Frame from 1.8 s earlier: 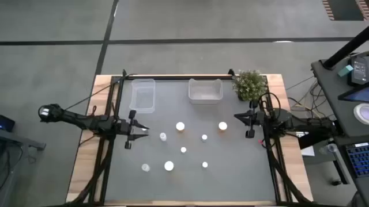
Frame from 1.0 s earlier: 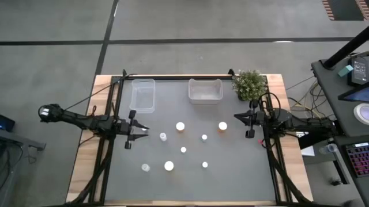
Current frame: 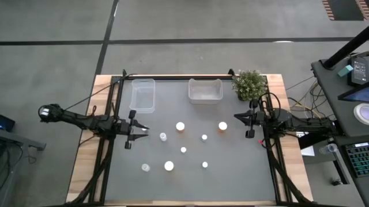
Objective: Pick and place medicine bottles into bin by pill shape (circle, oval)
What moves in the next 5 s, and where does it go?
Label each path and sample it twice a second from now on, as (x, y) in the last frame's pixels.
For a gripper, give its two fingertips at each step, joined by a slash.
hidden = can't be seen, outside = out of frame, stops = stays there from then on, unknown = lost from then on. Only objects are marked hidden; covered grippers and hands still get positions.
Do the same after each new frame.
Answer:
robot's left gripper: (150, 131)/(149, 136) (150, 131)/(149, 136) (149, 130)/(149, 135) (139, 119)/(138, 125) (136, 114)/(135, 120) (131, 104)/(132, 109) (132, 103)/(134, 108) (130, 100)/(133, 106) (135, 101)/(138, 107) (142, 104)/(144, 109) (142, 103)/(144, 109)
robot's right gripper: (232, 117)/(232, 117) (232, 117)/(232, 117) (232, 114)/(232, 114) (233, 111)/(233, 111) (234, 104)/(234, 104) (223, 100)/(223, 99) (205, 100)/(205, 100) (192, 106)/(192, 106) (186, 115)/(186, 115) (181, 123)/(181, 118) (181, 132)/(181, 120)

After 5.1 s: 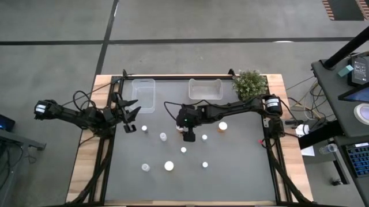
amber pill bottle with white cap: (180, 127) (180, 127) (180, 127) (180, 127) (184, 106) (197, 84) (197, 86) stops
robot's right gripper: (181, 132)/(181, 120) (179, 133)/(179, 122) (179, 131)/(179, 123) (179, 130)/(179, 122) (183, 107)/(184, 100) (194, 86)/(197, 80) (194, 87)/(197, 82) (194, 88)/(197, 81) (193, 90)/(196, 84) (197, 108)/(198, 100) (210, 108)/(211, 100)

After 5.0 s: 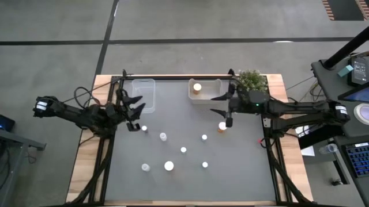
robot's left gripper: (147, 99)/(149, 105) (167, 96)/(170, 102) (181, 108)/(182, 113) (184, 123)/(184, 128) (184, 142)/(183, 149) (187, 146)/(186, 155) (186, 146)/(185, 154) (186, 147)/(186, 153) (185, 149)/(185, 153) (180, 132)/(181, 136) (157, 89)/(158, 92)
robot's right gripper: (210, 108)/(211, 100) (218, 108)/(219, 98) (217, 108)/(218, 99) (217, 108)/(218, 99) (218, 113)/(219, 105) stops

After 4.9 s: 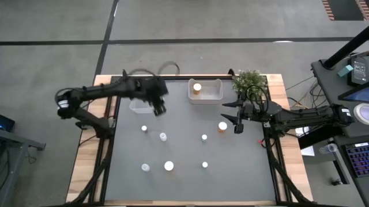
robot's left gripper: (162, 96)/(163, 100) (142, 82)/(144, 85) (143, 84)/(146, 86) (145, 83)/(148, 84) (146, 83)/(148, 85) (145, 85)/(148, 87) (145, 85)/(147, 87) (143, 84)/(147, 87) (146, 75)/(150, 78) (166, 83)/(169, 88) (166, 94)/(168, 100)
robot's right gripper: (221, 114)/(222, 105) (221, 114)/(222, 105) (221, 114)/(222, 105) (221, 114)/(222, 105) (221, 114)/(222, 105) (221, 114)/(222, 105) (221, 113)/(222, 105) (221, 113)/(222, 105) (221, 113)/(222, 105) (218, 113)/(220, 105) (211, 114)/(213, 107)

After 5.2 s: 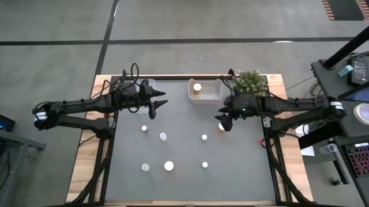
amber pill bottle with white cap: (223, 127) (223, 127) (223, 127) (223, 127) (222, 127) (222, 127) (211, 111) (208, 89) (211, 83) (212, 85) (212, 87)
robot's right gripper: (215, 117)/(218, 112) (224, 122)/(230, 118) (221, 128)/(231, 122) (217, 128)/(227, 122) (219, 130)/(226, 125) (218, 129)/(224, 125) (206, 113)/(211, 109) (205, 92)/(210, 87) (208, 86)/(212, 81) (209, 88)/(213, 83) (210, 91)/(214, 86)

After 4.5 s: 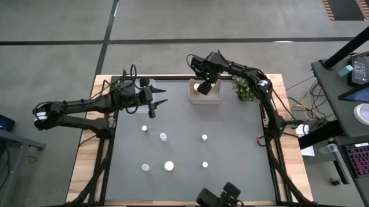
robot's left gripper: (166, 91)/(167, 98) (166, 91)/(167, 98) (166, 91)/(167, 98) (166, 91)/(167, 98) (166, 91)/(167, 98) (166, 91)/(167, 99) (166, 91)/(167, 99) (166, 92)/(168, 99) (167, 94)/(168, 100) (168, 98)/(170, 104) (169, 98)/(170, 105)
robot's right gripper: (209, 88)/(213, 83) (210, 91)/(214, 86) (211, 91)/(215, 86) (210, 90)/(214, 84) (211, 87)/(216, 82) (205, 90)/(210, 83) (196, 108)/(199, 100) (201, 111)/(203, 102) (208, 113)/(210, 104) (217, 116)/(217, 106) (224, 118)/(224, 107)

